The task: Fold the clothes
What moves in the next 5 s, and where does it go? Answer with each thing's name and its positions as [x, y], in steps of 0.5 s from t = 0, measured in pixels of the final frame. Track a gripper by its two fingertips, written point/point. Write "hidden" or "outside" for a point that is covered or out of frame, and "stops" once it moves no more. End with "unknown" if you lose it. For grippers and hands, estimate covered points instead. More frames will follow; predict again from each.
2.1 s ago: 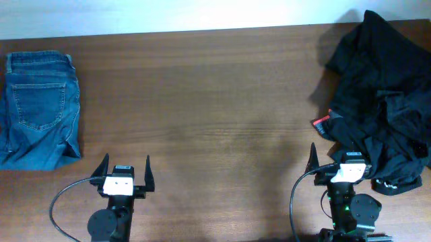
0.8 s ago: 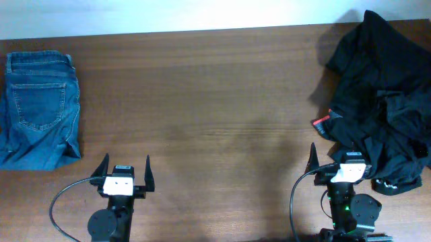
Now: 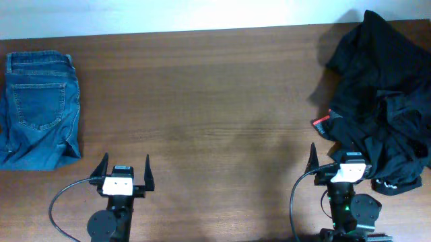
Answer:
black trousers: [382, 79] [382, 79] [382, 79] [382, 79] [382, 79] [382, 79] [382, 79] [360, 69] [332, 70] [289, 72] [237, 78]
robot's left gripper: [108, 154]/[146, 156] [108, 155]/[146, 156] [114, 154]/[151, 157] [117, 112]/[154, 118] [148, 102]/[175, 107] [151, 98]/[181, 105] [150, 99]/[180, 106] [157, 96]/[187, 104] [222, 86]/[248, 107] [205, 68]/[234, 80] [72, 71]/[109, 63]
robot's right gripper: [314, 144]/[351, 144] [314, 144]/[351, 144] [313, 144]/[349, 143] [325, 119]/[362, 121] [337, 94]/[365, 111] [385, 84]/[408, 108] [390, 103]/[391, 103] [376, 27]/[377, 27] [328, 22]/[329, 23] [272, 25]/[273, 26] [177, 37]/[178, 37]

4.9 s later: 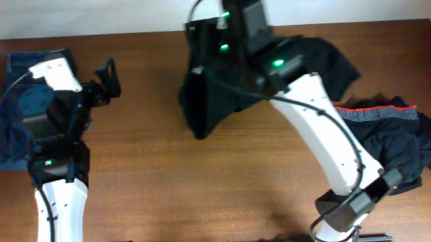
black trousers: [256, 74] [189, 88] [193, 104] [189, 113] [189, 113] [189, 113] [218, 109] [228, 106] [229, 104] [228, 105] [226, 107]
robot's left gripper: [80, 66]/[116, 60] [76, 77]/[111, 69] [73, 77]/[109, 68] [105, 79]/[138, 74] [116, 85]/[146, 80] [125, 87]/[155, 83] [155, 88]/[184, 89] [158, 89]/[187, 90] [157, 88]/[187, 90] [164, 87]/[193, 92] [157, 87]/[188, 91]
robot's right gripper: [206, 29]/[207, 30] [153, 43]/[154, 43] [155, 51]/[194, 44] [255, 34]/[287, 41] [263, 60]/[285, 65] [268, 79]/[268, 79] [328, 55]/[328, 55] [323, 38]/[323, 38] [311, 22]/[311, 22] [338, 18]/outside [271, 52]/[300, 52]

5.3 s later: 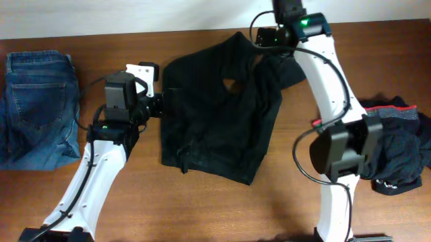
black trousers: [224, 109] [226, 108] [226, 108] [226, 108] [229, 108] [236, 109] [242, 110] stops
robot's left gripper: [150, 89]/[181, 92] [150, 92]/[180, 94] [150, 94]/[181, 96] [150, 94]/[181, 96] [150, 95]/[181, 97] [152, 100]/[182, 101] [159, 102]/[187, 104] [161, 101]/[190, 105] [159, 111]/[188, 114] [159, 148]/[185, 151] [170, 154]/[193, 158]
robot's right gripper: [262, 47]/[293, 52] [265, 51]/[285, 56] [276, 64]/[283, 66] [283, 46]/[295, 50] [274, 70]/[274, 70] [325, 74]/[326, 74] [313, 74]/[343, 83] [309, 59]/[340, 69] [300, 58]/[331, 66] [280, 61]/[312, 64] [280, 62]/[312, 64]

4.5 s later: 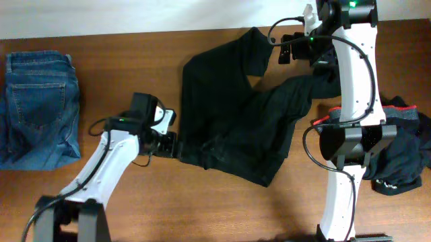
black trousers: [245, 110] [245, 110] [245, 110] [246, 110] [245, 103] [200, 84] [189, 82] stops
robot's left gripper: [159, 148]/[185, 151] [170, 154]/[193, 158] [178, 154]/[196, 157] [183, 154]/[195, 156] [186, 142]/[187, 143] [115, 62]/[116, 62] [107, 83]/[138, 80] [155, 107]/[179, 110] [159, 126]/[176, 128] [172, 136]/[177, 137] [172, 142]/[175, 142]
robot's right gripper: [280, 61]/[312, 64] [280, 62]/[312, 64] [280, 62]/[312, 65] [280, 62]/[312, 65] [280, 62]/[312, 65] [280, 62]/[312, 65] [281, 60]/[313, 63] [283, 60]/[315, 61] [288, 76]/[315, 82] [285, 85]/[299, 87] [286, 86]/[298, 88]

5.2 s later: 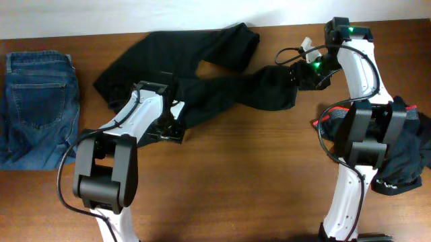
black trousers: [186, 83] [186, 83] [186, 83] [186, 84] [193, 88] [200, 92] [204, 98] stops
robot's left gripper: [165, 140]/[181, 143] [160, 113]/[183, 121] [172, 117]/[190, 131] [179, 129]/[181, 130] [178, 131]/[178, 131] [176, 139]/[176, 139] [181, 152]/[181, 152] [184, 151]/[184, 151] [184, 149]/[184, 149] stops
robot's right gripper: [285, 86]/[299, 88] [284, 86]/[300, 88] [284, 86]/[300, 88] [288, 87]/[296, 88] [302, 87]/[302, 87] [330, 86]/[330, 86] [327, 104]/[335, 104] [324, 89]/[336, 88] [328, 78]/[342, 84] [328, 83]/[333, 99] [307, 78]/[311, 92]

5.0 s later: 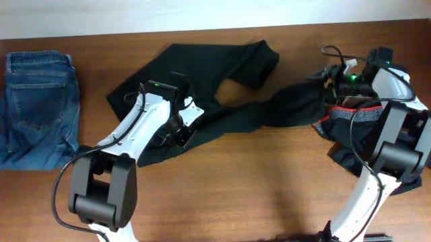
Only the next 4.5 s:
robot's left gripper: [185, 146]/[185, 146] [186, 146]/[186, 146] [187, 145]/[187, 145] [182, 137]/[201, 148] [170, 86]/[198, 97] [167, 92]/[194, 100] stops
robot's right gripper: [307, 78]/[311, 92] [309, 68]/[309, 68] [307, 90]/[307, 90] [326, 70]/[342, 73] [267, 38]/[286, 30] [262, 35]/[285, 45] [261, 56]/[275, 66] [263, 60]/[264, 60] [278, 43]/[278, 42] [282, 43]/[298, 16]

